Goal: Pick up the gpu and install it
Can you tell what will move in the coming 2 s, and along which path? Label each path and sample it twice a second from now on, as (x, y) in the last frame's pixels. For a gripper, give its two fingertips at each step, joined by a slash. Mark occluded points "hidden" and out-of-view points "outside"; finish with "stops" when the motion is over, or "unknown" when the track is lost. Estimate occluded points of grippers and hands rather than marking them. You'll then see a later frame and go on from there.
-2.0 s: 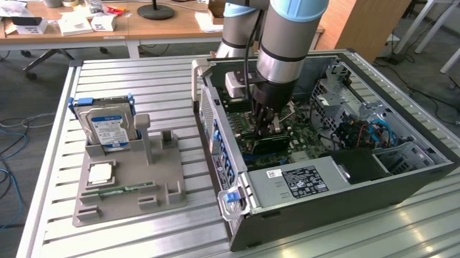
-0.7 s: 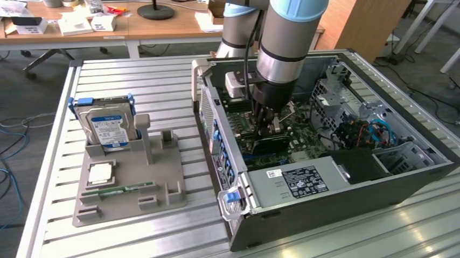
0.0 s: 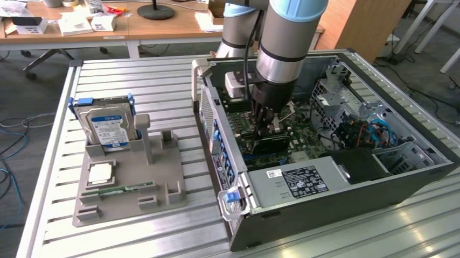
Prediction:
gripper: (259, 137)/(259, 137) (259, 135)/(259, 135) (260, 131)/(260, 131) (261, 127)/(262, 127) (262, 125)/(262, 126)

